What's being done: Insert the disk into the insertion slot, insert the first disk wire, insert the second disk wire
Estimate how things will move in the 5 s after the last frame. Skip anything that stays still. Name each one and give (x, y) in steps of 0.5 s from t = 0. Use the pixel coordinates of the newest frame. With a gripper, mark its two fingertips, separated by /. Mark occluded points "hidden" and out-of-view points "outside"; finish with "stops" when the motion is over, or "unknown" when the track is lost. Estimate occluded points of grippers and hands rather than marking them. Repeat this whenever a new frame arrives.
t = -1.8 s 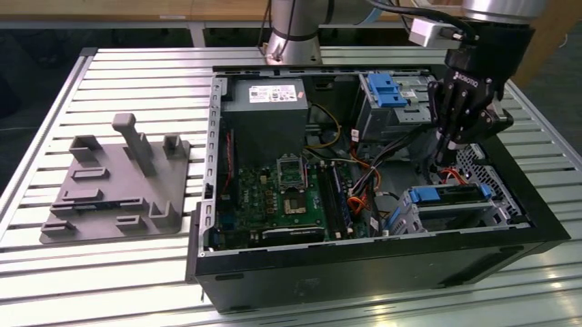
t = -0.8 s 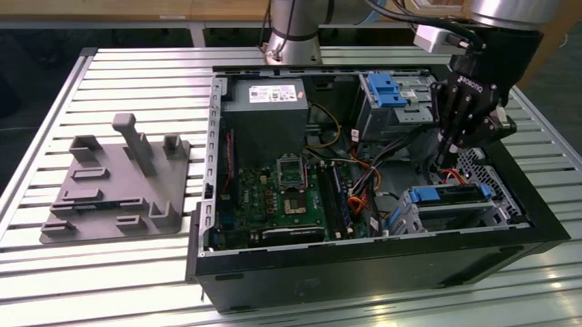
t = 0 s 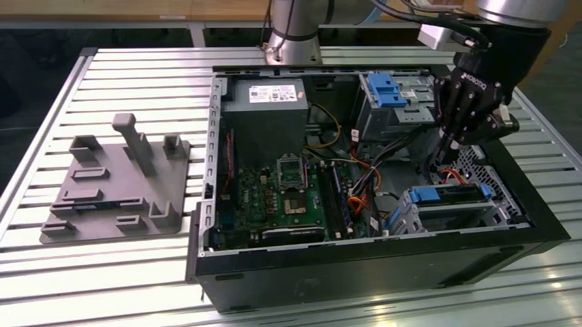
gripper: (442, 159)/(443, 161) (442, 160)/(444, 162) (443, 163)/(445, 165) (445, 166)/(447, 169) (446, 169)/(448, 172) (447, 172)/(449, 174) (447, 172)/(449, 175) (448, 174)/(450, 177) (449, 177)/(451, 180) stops

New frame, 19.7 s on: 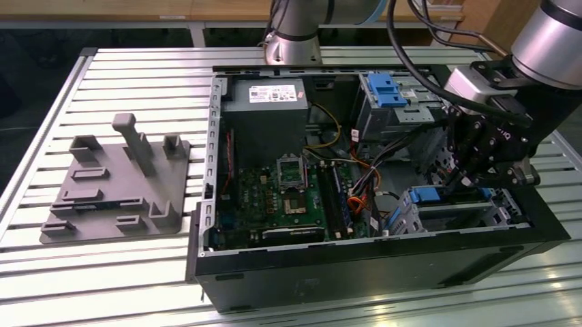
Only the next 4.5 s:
gripper: (450, 189)/(453, 191) (451, 189)/(453, 191) (450, 190)/(452, 192) (450, 190)/(452, 193) (449, 187)/(454, 194) (448, 175)/(464, 196) (451, 165)/(472, 194) (456, 158)/(478, 187) stops

